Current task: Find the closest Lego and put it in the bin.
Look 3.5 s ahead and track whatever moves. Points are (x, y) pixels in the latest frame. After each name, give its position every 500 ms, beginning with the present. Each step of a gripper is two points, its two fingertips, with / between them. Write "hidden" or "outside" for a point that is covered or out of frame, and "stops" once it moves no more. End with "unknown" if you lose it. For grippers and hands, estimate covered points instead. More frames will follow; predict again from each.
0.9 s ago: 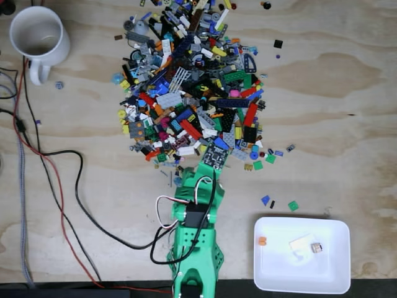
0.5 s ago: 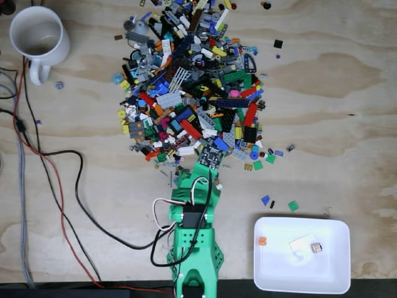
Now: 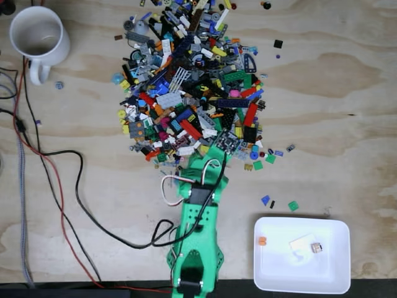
round blue Lego piece: (254, 155) hidden hidden hidden hidden hidden hidden (284, 276)
gripper: (211, 166)/(202, 156) (254, 167)/(252, 155) (253, 163)/(250, 153) (254, 160)/(250, 151) (255, 160)/(253, 154) (265, 156)/(263, 150) (303, 237)/(303, 230) (309, 251)/(309, 235)

